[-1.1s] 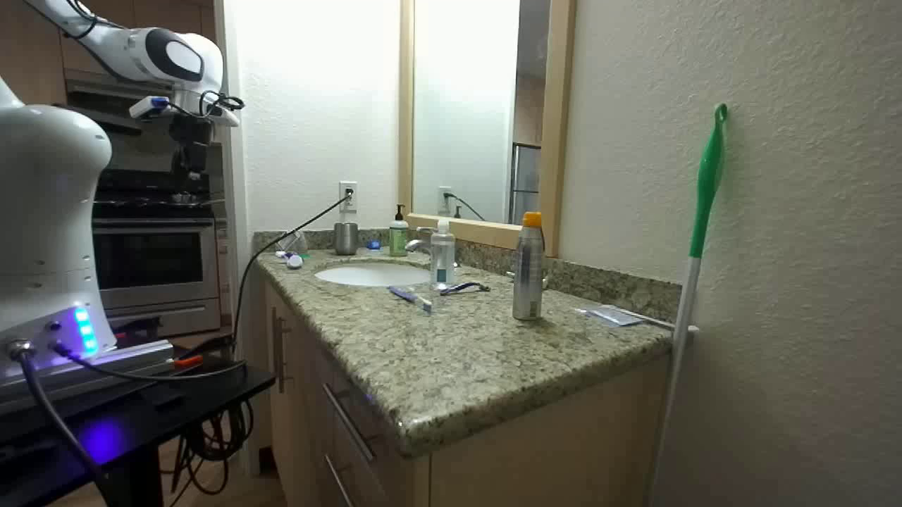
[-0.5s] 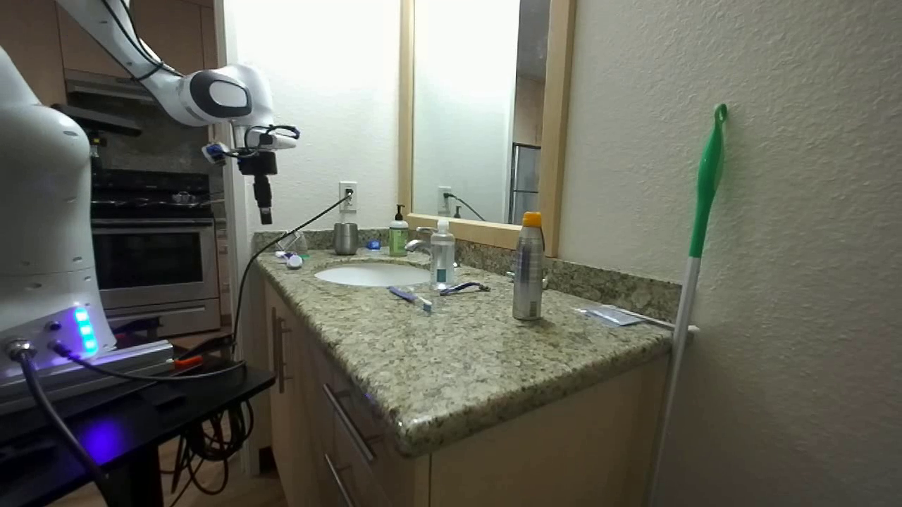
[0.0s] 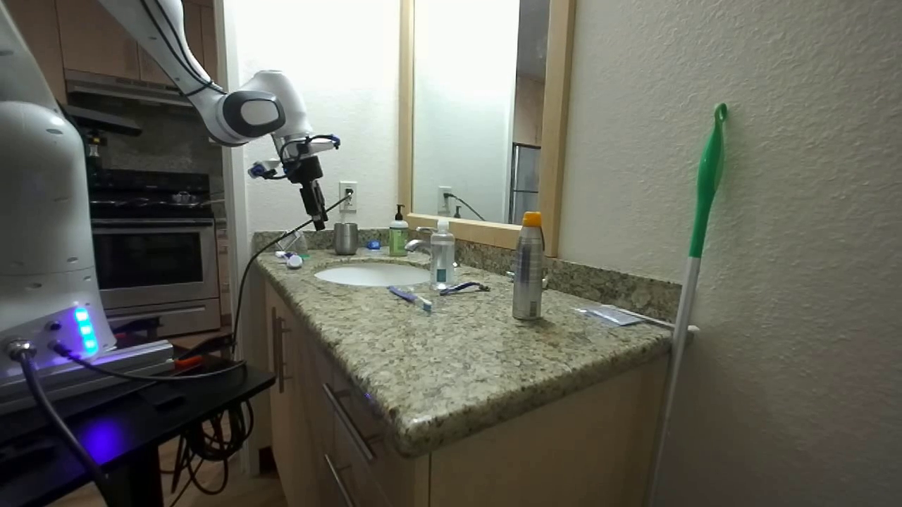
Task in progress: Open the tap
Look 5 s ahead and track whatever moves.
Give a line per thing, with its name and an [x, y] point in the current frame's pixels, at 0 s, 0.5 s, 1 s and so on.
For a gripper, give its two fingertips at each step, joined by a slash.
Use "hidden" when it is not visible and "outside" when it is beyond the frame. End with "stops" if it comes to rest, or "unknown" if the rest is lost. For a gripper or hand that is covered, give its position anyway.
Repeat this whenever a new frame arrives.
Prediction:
black robot gripper: [323, 230]/[317, 225] [346, 222]/[342, 219] [400, 177]/[399, 175] [400, 189]/[398, 186] [410, 208]/[395, 204] [417, 207]/[401, 204] [430, 221]/[416, 218] [428, 227]/[417, 224] [425, 232]/[419, 230] [423, 232]/[419, 230] [431, 225]/[427, 224]

